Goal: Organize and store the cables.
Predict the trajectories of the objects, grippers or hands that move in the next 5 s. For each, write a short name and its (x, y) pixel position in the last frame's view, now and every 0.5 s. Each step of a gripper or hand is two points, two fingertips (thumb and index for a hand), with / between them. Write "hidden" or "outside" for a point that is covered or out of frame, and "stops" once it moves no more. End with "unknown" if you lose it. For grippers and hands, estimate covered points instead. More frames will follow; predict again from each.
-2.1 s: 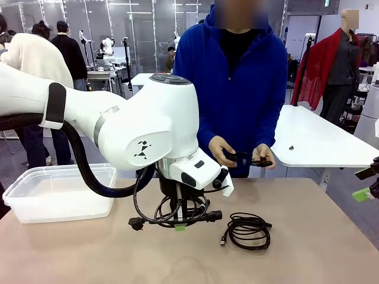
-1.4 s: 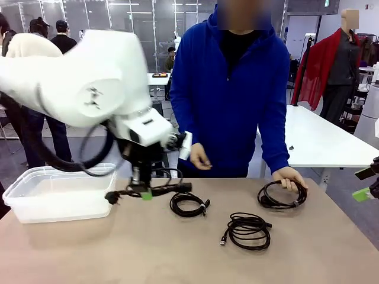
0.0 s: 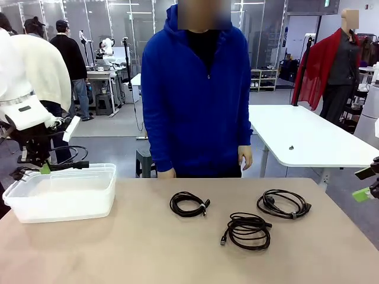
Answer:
coiled black power cord: (52, 163) (51, 164) (51, 165) (52, 168) (55, 173) (58, 177) (60, 185) (62, 193) (63, 198) stops
coiled black USB cable: (248, 231) (248, 231) (248, 231) (245, 223) (240, 210) (235, 197) (208, 174) (181, 152) (172, 132) (191, 119) (205, 122)
hand on the left: (175, 179)/(171, 185) (196, 179)/(194, 186) (218, 180)/(218, 188) (225, 181)/(229, 190) (223, 184)/(231, 191) (220, 186)/(233, 192) (197, 164)/(211, 170) (174, 142)/(189, 147) (166, 124)/(179, 131) (183, 112)/(187, 125) (198, 115)/(196, 127)
hand on the right: (240, 164)/(245, 169) (246, 165)/(249, 170) (252, 165)/(252, 171) (256, 164)/(256, 170) (259, 162)/(258, 168) (262, 159)/(261, 166) (235, 151)/(231, 161) (207, 143)/(202, 157) (192, 132)/(187, 146) (197, 115)/(193, 127) (212, 114)/(210, 126)
robot's left gripper: (45, 172)/(47, 169) (41, 173)/(42, 170) (42, 173)/(44, 171) (49, 173)/(50, 170) (46, 180)/(47, 178) (51, 187)/(52, 185) (52, 190)/(54, 185) (50, 190)/(56, 179) (48, 190)/(56, 176) stops

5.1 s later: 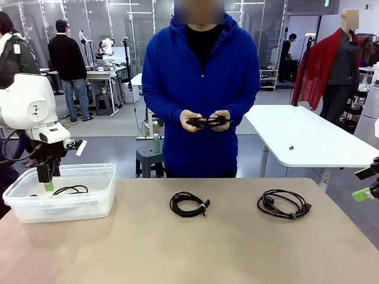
coiled black USB cable: (208, 122) (208, 121) (208, 119) (207, 120) (208, 122) (207, 125) (208, 124) (208, 122) (209, 126) (221, 129) (237, 127)
hand on the left: (201, 116)/(198, 127) (200, 114)/(200, 123) (198, 113)/(203, 120) (200, 116)/(202, 122) (203, 118)/(207, 125) (203, 123)/(208, 127) (207, 121)/(210, 126) (203, 116)/(205, 125) (206, 124)/(205, 131) (222, 127)/(219, 135) (245, 123)/(241, 133)
hand on the right: (216, 114)/(213, 125) (217, 114)/(215, 123) (218, 115)/(216, 120) (216, 118)/(212, 122) (214, 121)/(211, 126) (212, 125)/(208, 131) (213, 125)/(208, 129) (220, 123)/(213, 126) (219, 126)/(213, 130) (235, 128)/(230, 134) (273, 129)/(271, 136)
robot's left gripper: (48, 190)/(56, 176) (48, 190)/(56, 176) (48, 190)/(56, 176) (43, 176)/(50, 161) (36, 178)/(43, 161) (6, 163)/(13, 146) outside outside stops
robot's right gripper: (358, 178)/(355, 197) (358, 178)/(355, 197) (358, 178)/(355, 197) (358, 178)/(355, 197) (358, 178)/(355, 197) (358, 178)/(355, 197) (358, 178)/(355, 197) (358, 178)/(355, 197) (358, 178)/(355, 197) (363, 178)/(360, 197) (364, 177)/(366, 199)

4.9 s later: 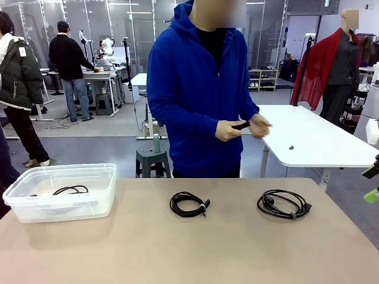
coiled black USB cable: (236, 126) (239, 131) (229, 130) (213, 124) (203, 117) (200, 114) (202, 113) (205, 119) (204, 126) stops
hand on the left: (244, 122)/(240, 133) (247, 127)/(242, 137) (230, 126)/(226, 135) (214, 114)/(210, 122) (200, 103)/(205, 106) (195, 99)/(204, 99) (196, 101)/(201, 104) (204, 114)/(202, 118) (204, 123)/(204, 127) (202, 113)/(207, 117) (201, 115)/(206, 119)
hand on the right: (270, 125)/(266, 133) (287, 147)/(294, 147) (284, 140)/(287, 141) (230, 107)/(227, 110) (211, 103)/(209, 106) (205, 100)/(202, 106) (207, 100)/(203, 113) (213, 115)/(210, 120) (211, 126)/(207, 131) (208, 128)/(208, 133) (207, 126)/(209, 134)
robot's right gripper: (365, 178)/(367, 199) (360, 178)/(365, 199) (334, 180)/(342, 201) (318, 175)/(325, 193) (304, 171)/(309, 187) (304, 172)/(309, 188) (302, 187)/(305, 202) (300, 197)/(302, 213) (298, 204)/(300, 220) (297, 208)/(298, 224) (295, 206)/(297, 222)

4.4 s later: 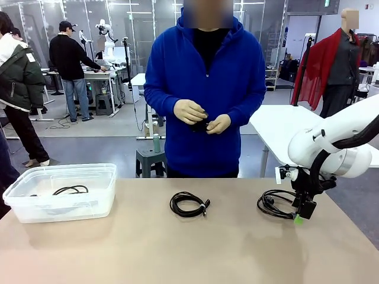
black power cord with grey strap: (284, 204) (284, 204) (284, 204) (284, 204) (284, 204) (284, 204) (285, 204) (287, 205) (288, 204) (291, 198) (297, 182)
hand on the left: (203, 112)/(207, 117) (202, 114)/(206, 119) (201, 116)/(206, 121) (202, 120)/(208, 124) (203, 120)/(207, 123) (204, 122)/(207, 124) (203, 124)/(205, 127) (201, 126)/(202, 130) (199, 124)/(199, 129) (201, 120)/(201, 123) (202, 117)/(204, 121)
hand on the right: (208, 128)/(208, 133) (207, 127)/(208, 134) (207, 125)/(209, 135) (207, 127)/(209, 137) (207, 128)/(209, 137) (208, 125)/(207, 135) (207, 125)/(205, 134) (206, 125)/(203, 133) (205, 122)/(201, 129) (205, 120)/(201, 125) (205, 118)/(203, 122)
robot's right gripper: (297, 207)/(298, 223) (296, 207)/(298, 223) (291, 205)/(297, 223) (288, 207)/(297, 225) (288, 208)/(298, 226) (290, 210)/(301, 229) (293, 218)/(297, 227) (294, 218)/(296, 222) (294, 217)/(296, 221) (296, 208)/(298, 212) (302, 191)/(303, 194)

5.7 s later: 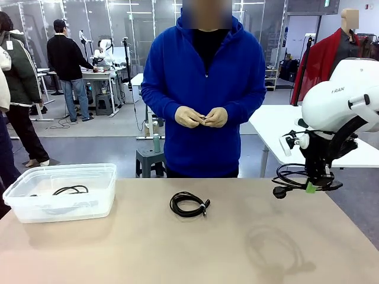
black power cord with grey strap: (306, 180) (304, 183) (302, 183) (296, 184) (287, 187) (270, 187) (248, 190) (229, 198) (215, 208) (206, 218) (200, 228)
coiled black USB cable: (201, 119) (201, 119) (201, 121) (201, 124) (204, 134) (209, 136) (223, 146) (269, 171) (277, 200) (283, 213) (286, 220)
hand on the left: (203, 117)/(204, 123) (203, 118)/(204, 124) (203, 119)/(203, 126) (203, 122)/(201, 128) (196, 133)/(197, 140) (196, 131)/(199, 139) (209, 144)/(211, 151) (183, 173)/(180, 177) (169, 164)/(167, 169) stops
hand on the right: (206, 117)/(204, 121) (206, 118)/(205, 122) (205, 121)/(205, 125) (203, 124)/(204, 127) (210, 131)/(211, 140) (219, 134)/(211, 143) (231, 141)/(226, 149) (280, 167)/(275, 173) (294, 197)/(285, 202) (295, 208)/(303, 216) (290, 205)/(305, 215)
robot's right gripper: (309, 188)/(311, 192) (308, 191)/(309, 194) (308, 190)/(309, 194) (301, 190)/(303, 194) (293, 194)/(295, 197) (274, 193)/(275, 197) (250, 197)/(252, 201) (232, 205)/(233, 209) (217, 215)/(218, 219) (207, 228)/(207, 232) (203, 239)/(203, 243)

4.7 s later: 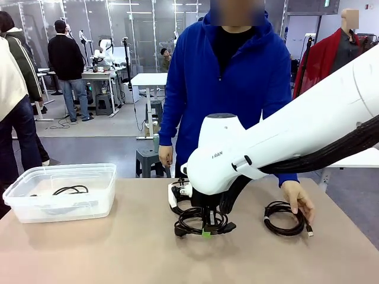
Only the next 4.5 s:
black power cord with grey strap: (203, 222) (199, 230) stops
hand on the left: (171, 162)/(168, 168) (170, 165)/(167, 171) (164, 173)/(160, 179) (147, 177)/(142, 183) (153, 176)/(148, 182) (167, 176)/(162, 181) (173, 175)/(168, 180) (162, 175)/(158, 179) (154, 176)/(150, 180) (153, 176)/(149, 180)
hand on the right: (295, 212)/(310, 221) (282, 197)/(296, 207) (252, 170)/(258, 178) (229, 155)/(232, 163) (232, 160)/(235, 166) (238, 164)/(241, 170) outside (230, 173)/(233, 179) (217, 176)/(221, 180) (216, 176)/(220, 180)
robot's left gripper: outside outside outside outside outside outside outside outside/(2, 146) (27, 166)/(38, 143) (77, 188)/(90, 163)
robot's right gripper: (205, 232)/(205, 236) (201, 243)/(202, 248) (200, 238)/(201, 253) (199, 233)/(202, 253) (204, 223)/(206, 247) (213, 212)/(213, 236) (231, 201)/(230, 224) (253, 186)/(250, 211) (271, 176)/(266, 200) (288, 172)/(284, 194)

